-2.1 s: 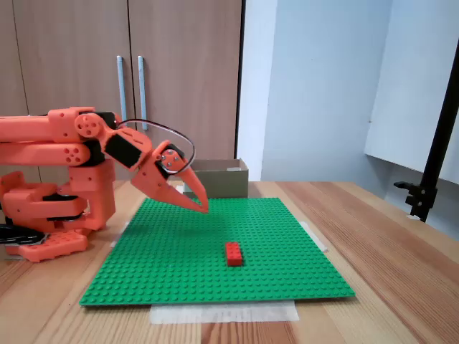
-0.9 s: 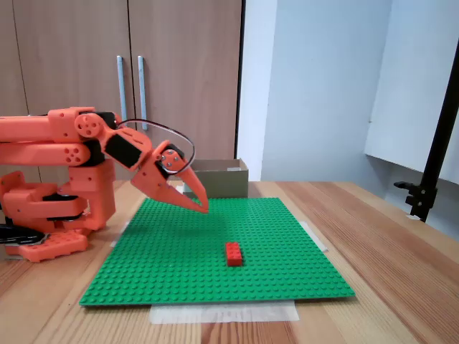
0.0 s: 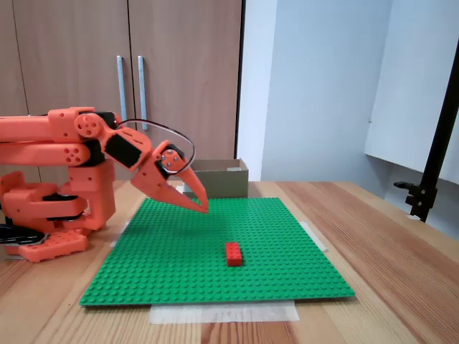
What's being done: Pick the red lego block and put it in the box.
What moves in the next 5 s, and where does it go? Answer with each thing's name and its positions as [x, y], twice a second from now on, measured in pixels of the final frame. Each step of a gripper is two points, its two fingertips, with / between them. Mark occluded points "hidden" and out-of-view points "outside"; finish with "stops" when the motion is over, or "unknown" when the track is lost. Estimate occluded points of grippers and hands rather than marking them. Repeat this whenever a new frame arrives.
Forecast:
gripper: [198, 233]/[198, 233] [198, 233]/[198, 233] [198, 233]/[198, 233] [198, 233]/[198, 233] [198, 233]/[198, 233] [198, 233]/[198, 233] [198, 233]/[198, 233] [198, 233]/[198, 233] [196, 224]/[196, 224] [212, 189]/[212, 189] [219, 193]/[219, 193]

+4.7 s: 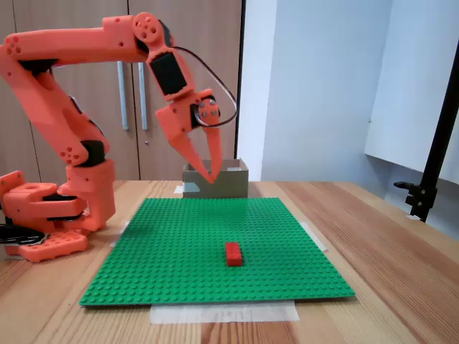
red lego block: [234, 254] [234, 254] [234, 254] [234, 254] [234, 254] [234, 254] [234, 254] [234, 254] [236, 240] [240, 217] [245, 194]
gripper: [219, 183]/[219, 183] [215, 202]/[215, 202] [213, 219]/[225, 218] [219, 234]/[245, 233] [222, 248]/[251, 247] [229, 255]/[257, 253] [229, 257]/[256, 254] [228, 259]/[253, 256] [231, 259]/[244, 257] [228, 251]/[238, 250] [243, 202]/[253, 200]

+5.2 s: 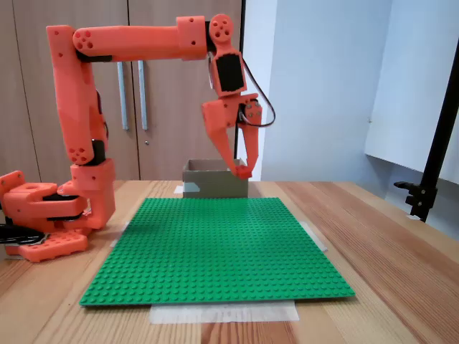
red lego block: [243, 172] [235, 143] [214, 135] [217, 135] [218, 143] [214, 149] [214, 156] hidden hidden hidden hidden
gripper: [244, 179]/[253, 177] [235, 148]/[242, 145] [213, 140]/[219, 137] [215, 139]/[220, 136] [216, 146]/[221, 144] [213, 152]/[218, 150] [211, 159]/[216, 157] [211, 159]/[219, 156] [209, 159]/[217, 155] [210, 148]/[210, 148] [220, 152]/[220, 152]

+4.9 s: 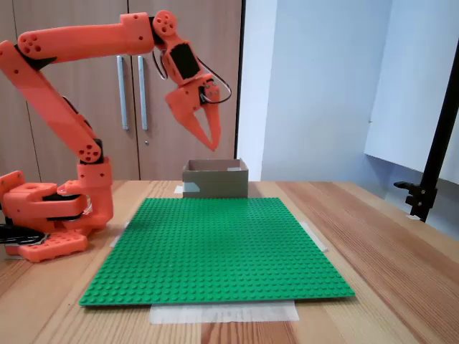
gripper: [218, 149]/[219, 149] [216, 158]/[216, 158] [210, 183]/[210, 183] [198, 211]/[198, 211] [191, 227]/[191, 227] [188, 233]/[188, 233] [187, 236]/[187, 236] stops

